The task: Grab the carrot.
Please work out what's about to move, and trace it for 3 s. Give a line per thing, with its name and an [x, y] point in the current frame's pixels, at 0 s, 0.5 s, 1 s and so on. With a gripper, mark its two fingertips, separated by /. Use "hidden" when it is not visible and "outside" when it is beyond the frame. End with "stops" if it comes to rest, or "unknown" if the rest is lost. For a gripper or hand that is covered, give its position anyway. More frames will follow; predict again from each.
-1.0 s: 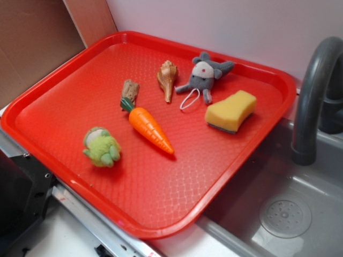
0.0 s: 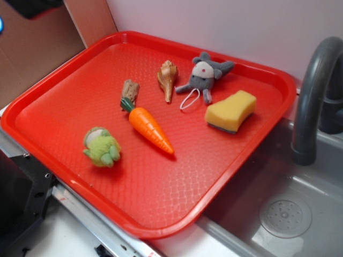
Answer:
orange toy carrot: [147, 126] [147, 126] [147, 126] [147, 126] [147, 126] [151, 122] [121, 80]
green plush toy: [102, 147] [102, 147] [102, 147] [102, 147] [95, 150] [100, 146] [97, 148]
robot's right gripper: [5, 33]/[48, 12] [60, 72]/[114, 46] [107, 98]/[155, 78] [144, 127]/[188, 112] [139, 142]/[182, 129] [147, 138]/[180, 129] [126, 91]/[152, 91]

